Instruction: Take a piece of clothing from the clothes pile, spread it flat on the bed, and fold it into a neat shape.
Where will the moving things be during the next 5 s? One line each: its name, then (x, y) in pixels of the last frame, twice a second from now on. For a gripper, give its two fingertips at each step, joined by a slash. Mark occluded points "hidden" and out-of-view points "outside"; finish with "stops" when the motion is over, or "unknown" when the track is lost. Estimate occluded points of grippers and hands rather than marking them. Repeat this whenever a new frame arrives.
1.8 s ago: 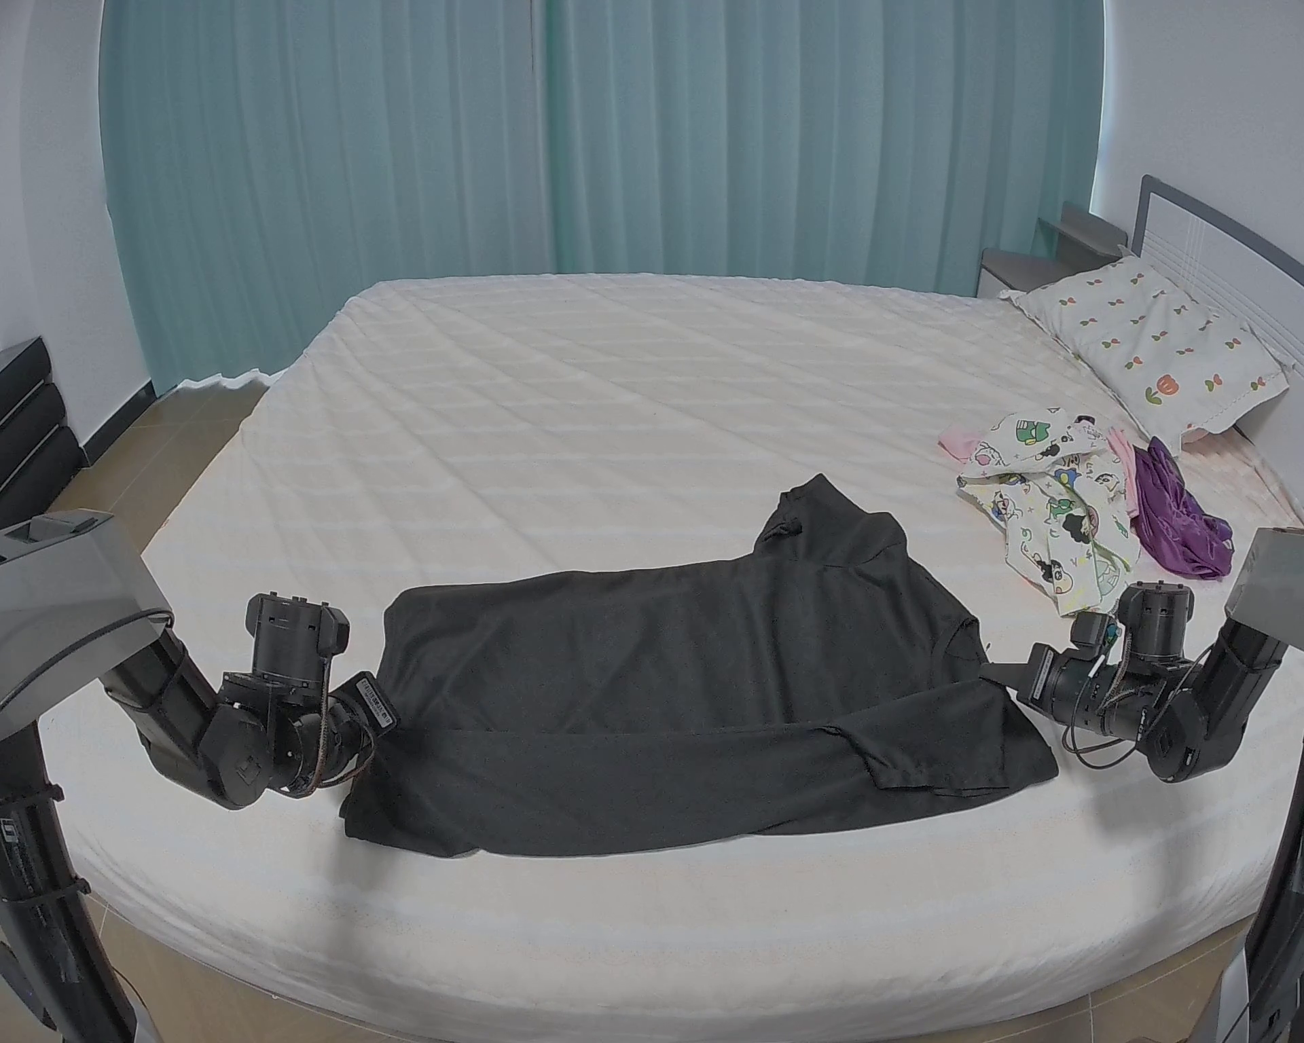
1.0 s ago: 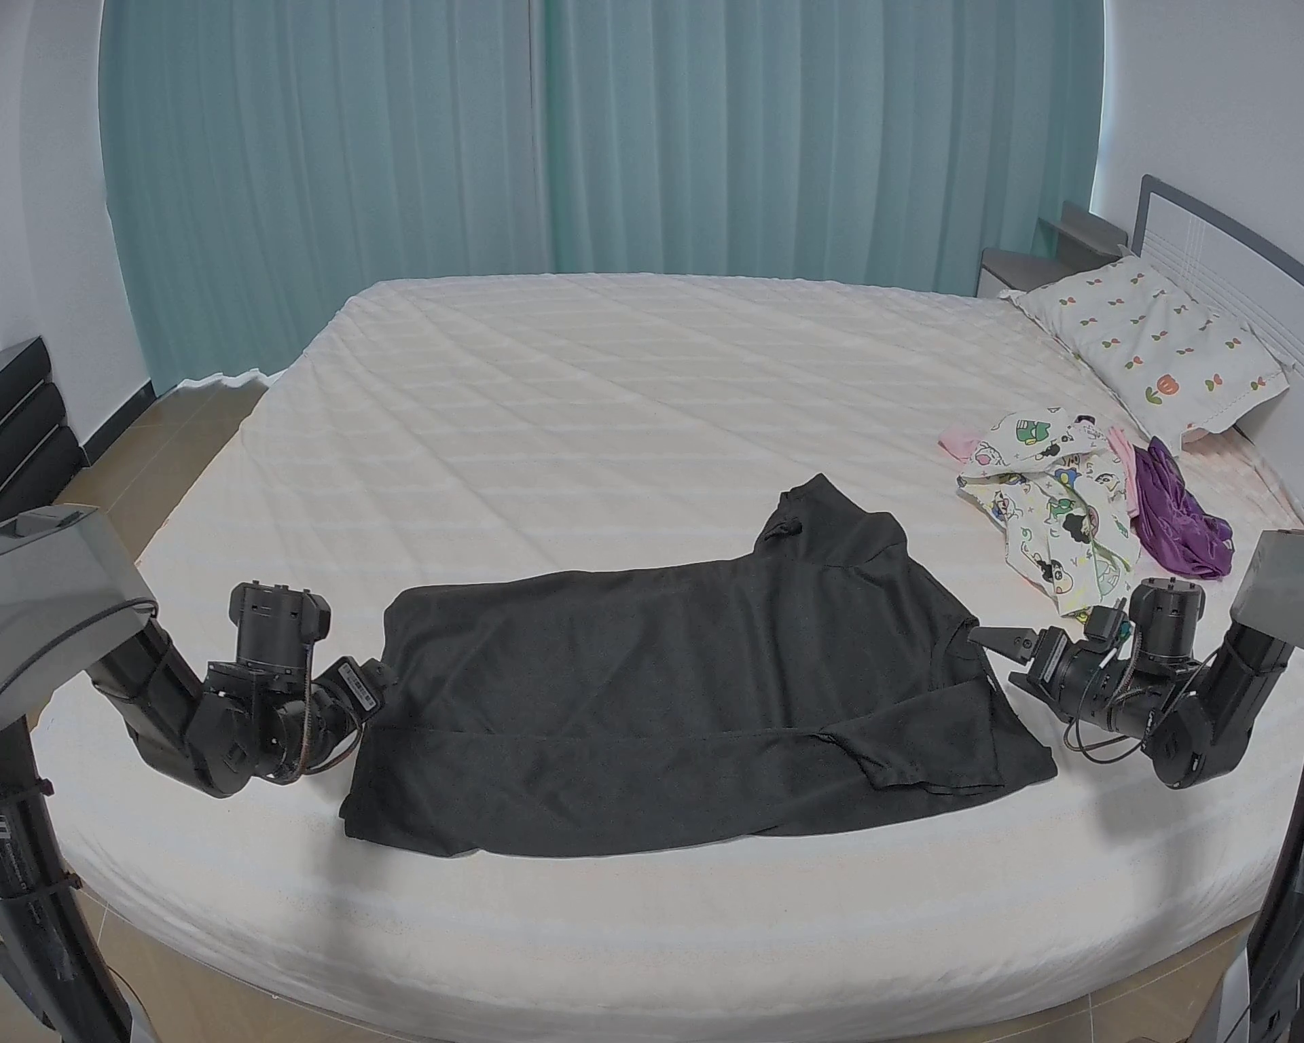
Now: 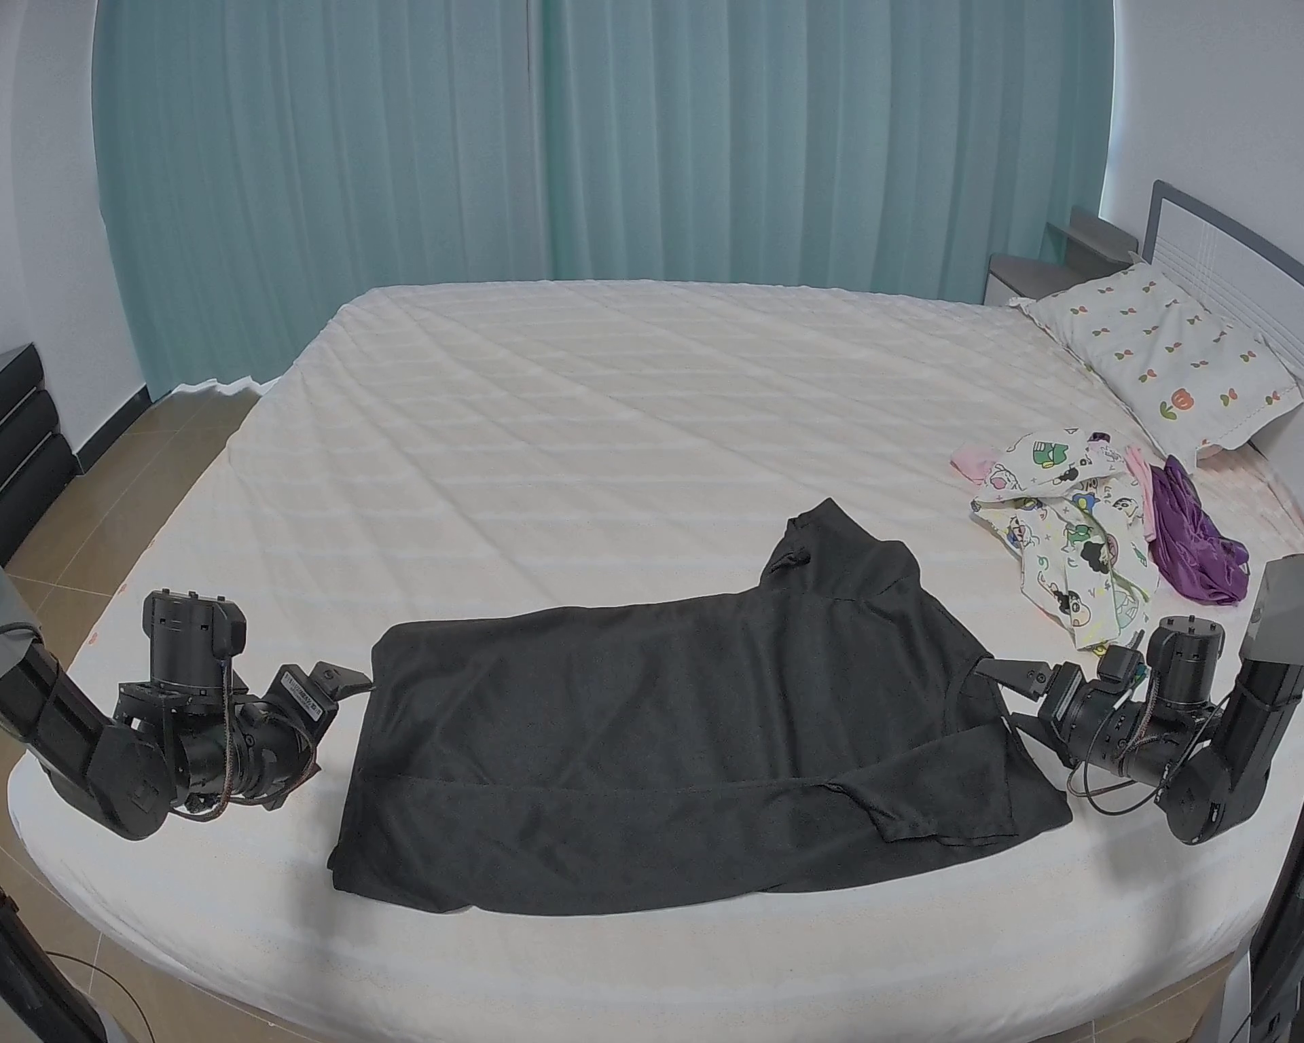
robot's left gripper: (317, 764)/(368, 685) (318, 769)/(369, 690) (326, 727)/(375, 646) (343, 680)/(396, 612) (356, 677)/(408, 610) (380, 647)/(383, 643) (369, 630)/(372, 626) (376, 624)/(378, 620) stops
robot's right gripper: (984, 661)/(1015, 710) (984, 662)/(1015, 712) (984, 662)/(1015, 712) (984, 665)/(1015, 714) (984, 665)/(1015, 715) (983, 668)/(1014, 718) (977, 643)/(1009, 692) (945, 548)/(985, 596) (893, 523)/(949, 554) (870, 538)/(916, 560) (905, 546)/(908, 549)

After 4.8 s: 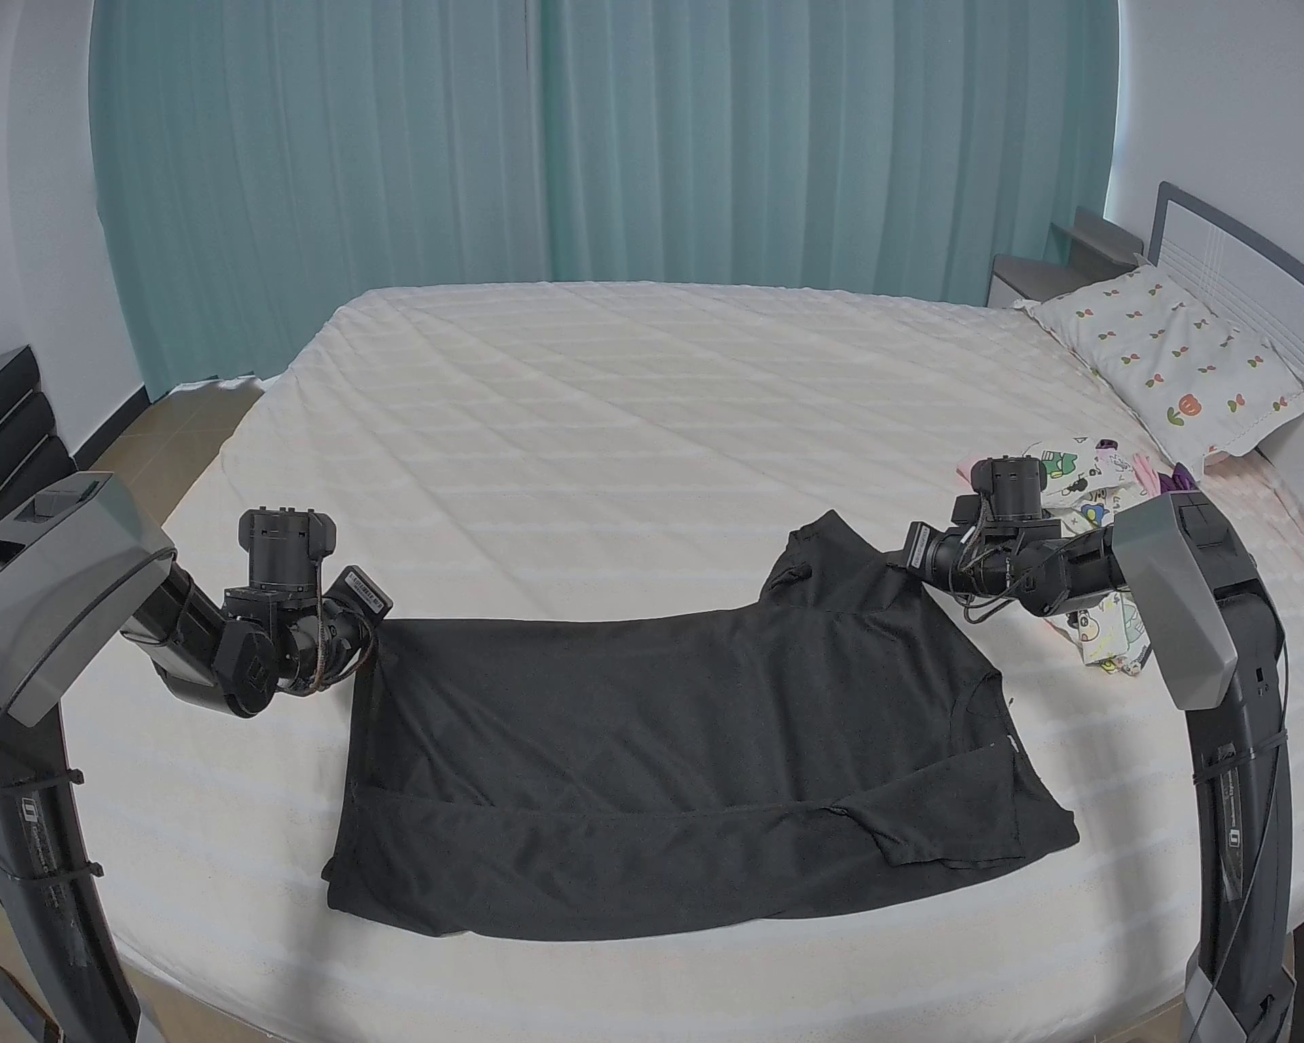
black T-shirt: (699, 752) (692, 739) (685, 727) (685, 743) (687, 763) (695, 787) stops
robot's left gripper: (372, 620)/(375, 616) (361, 605)/(364, 601) (324, 583)/(327, 579) (320, 595)/(323, 591) (311, 639)/(314, 636) (308, 706)/(312, 703) (318, 751)/(322, 748) (291, 782)/(356, 729) (275, 750)/(326, 675) (295, 760)/(339, 676) (305, 766)/(350, 682)
robot's right gripper: (895, 552)/(898, 554) (928, 531)/(931, 533) (933, 508)/(936, 510) (947, 524)/(949, 526) (974, 587)/(976, 588) (984, 662)/(987, 663) (980, 692)/(982, 693) (967, 663)/(1016, 689) (941, 633)/(988, 666) (958, 659)/(1005, 694) (934, 668)/(980, 702)

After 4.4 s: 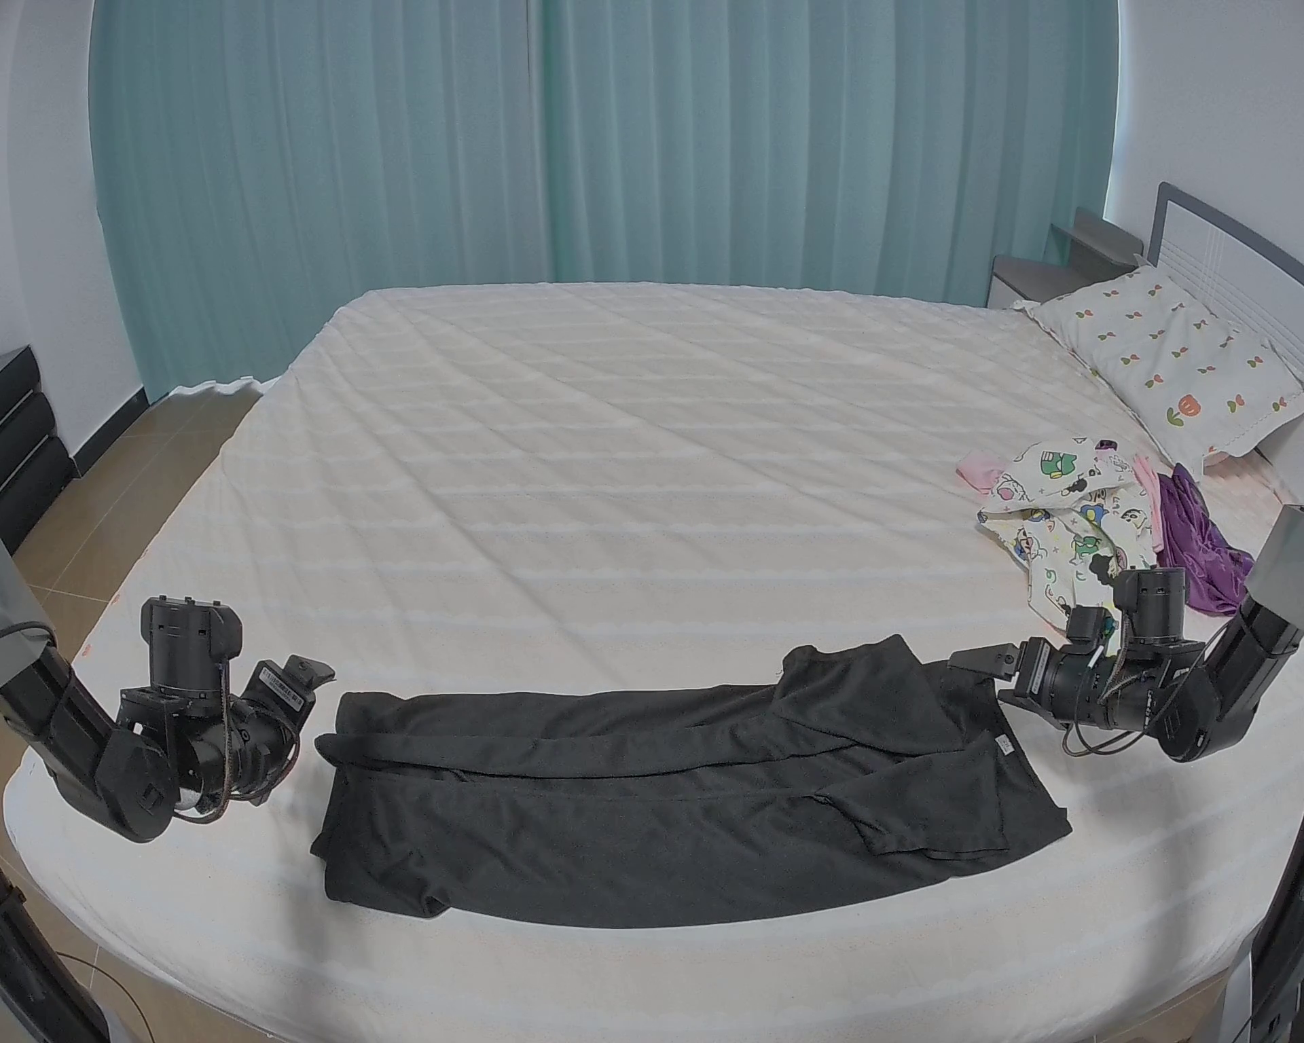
robot's left gripper: (287, 758)/(331, 675) (305, 766)/(350, 682) (306, 767)/(351, 684) (307, 773)/(353, 690) (309, 761)/(355, 678) (320, 754)/(377, 683) (334, 765)/(390, 701) (354, 736)/(357, 733) (347, 708)/(350, 704) (343, 686)/(346, 682) (343, 683)/(347, 679)
robot's right gripper: (954, 653)/(1001, 687) (939, 669)/(986, 702) (961, 684)/(964, 685) (992, 671)/(994, 673) (989, 665)/(1011, 688) (980, 662)/(1019, 705) (980, 666)/(1019, 708) (993, 666)/(1034, 711) (975, 657)/(1016, 721) (945, 667)/(992, 730) (950, 674)/(1000, 735)

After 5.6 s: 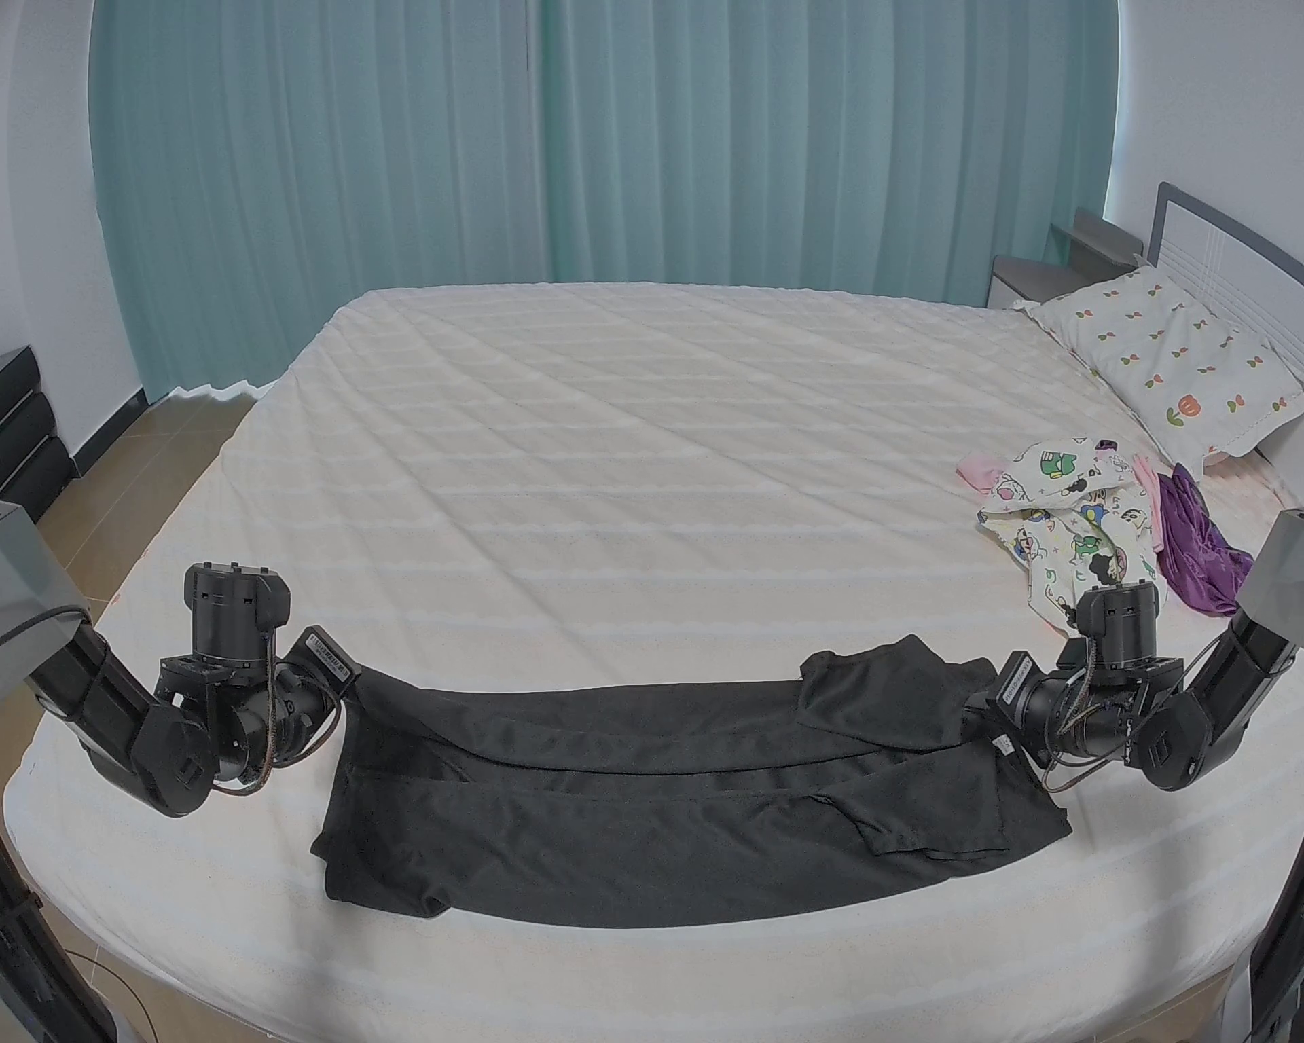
black T-shirt: (693, 788) (691, 786) (687, 766) (683, 746) (691, 782) stops
robot's left gripper: (342, 681)/(345, 677) (340, 671)/(343, 667) (338, 651)/(341, 647) (321, 595)/(324, 590) (317, 680)/(320, 676) (316, 755)/(319, 752) (301, 795)/(348, 749) (295, 702)/(362, 638) (333, 696)/(405, 649) (356, 687)/(359, 685) (332, 671)/(335, 668)
robot's right gripper: (972, 697)/(975, 701) (978, 686)/(981, 689) (982, 648)/(985, 651) (991, 555)/(994, 559) (995, 651)/(997, 655) (993, 707)/(996, 710) (971, 691)/(1013, 743) (971, 653)/(1016, 717) (966, 668)/(1010, 731) stops

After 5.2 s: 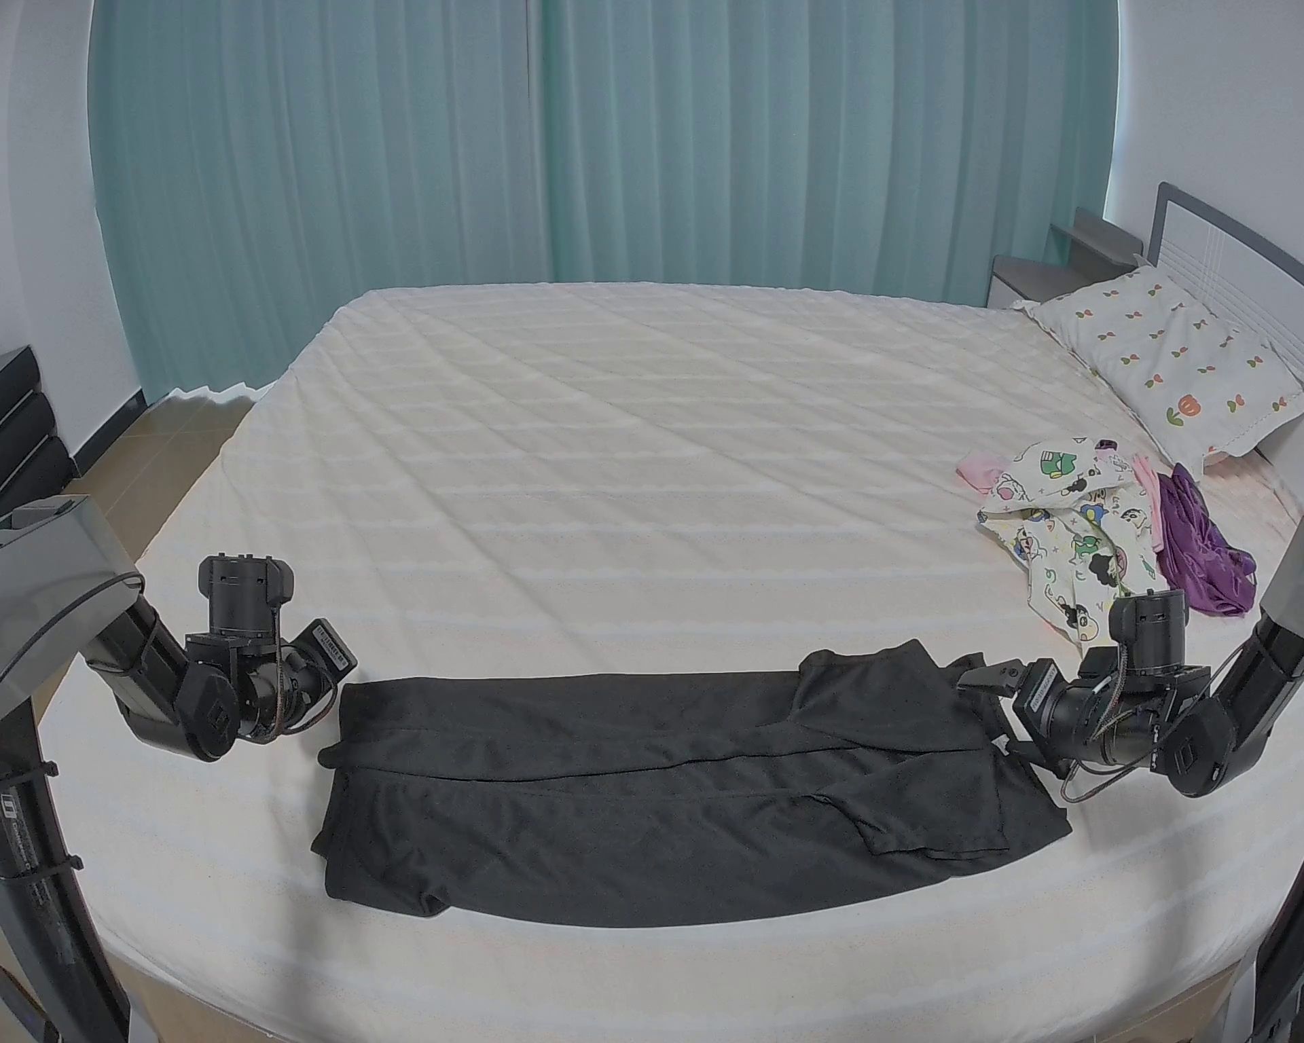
robot's left gripper: (325, 677)/(346, 657) (298, 729)/(363, 673) (312, 798)/(386, 749) (315, 814)/(379, 746) (321, 819)/(386, 753) (322, 820)/(387, 754) (319, 814)/(383, 746) (319, 789)/(377, 715) (339, 746)/(344, 740) (336, 723)/(339, 718) (335, 723)/(338, 718)
robot's right gripper: (965, 676)/(1010, 738) (967, 677)/(1011, 739) (973, 651)/(1015, 718) (935, 620)/(983, 679) (925, 674)/(950, 697) (962, 713)/(965, 716) (953, 696)/(1001, 735) (962, 671)/(1009, 730) (956, 686)/(1006, 745) (939, 694)/(993, 755) (930, 690)/(974, 747)

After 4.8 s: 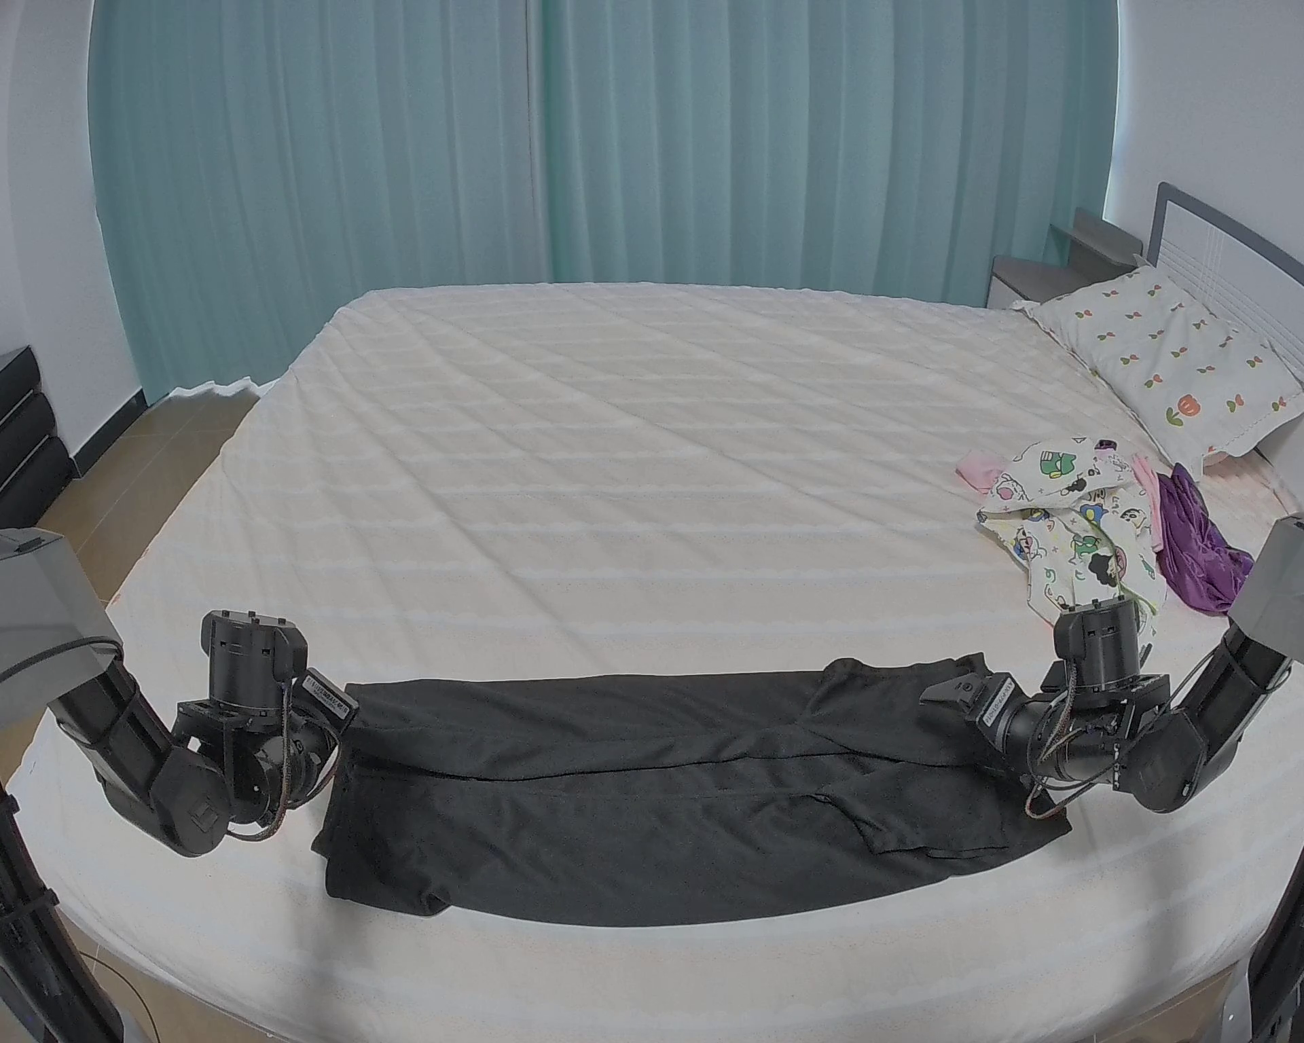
robot's left gripper: (335, 723)/(338, 718) (335, 723)/(338, 718) (322, 681)/(325, 676) (299, 613)/(301, 608) (313, 710)/(315, 706) (329, 749)/(332, 745) (326, 766)/(329, 762) (308, 793)/(345, 746) (285, 769)/(348, 710) (318, 746)/(388, 695) (330, 753)/(409, 733)
robot's right gripper: (929, 691)/(981, 754) (955, 721)/(958, 724) (973, 644)/(975, 648) (991, 620)/(993, 625) (978, 696)/(981, 700) (975, 728)/(978, 731) (996, 720)/(999, 723) (981, 719)/(1008, 743) (987, 686)/(1037, 736) stops

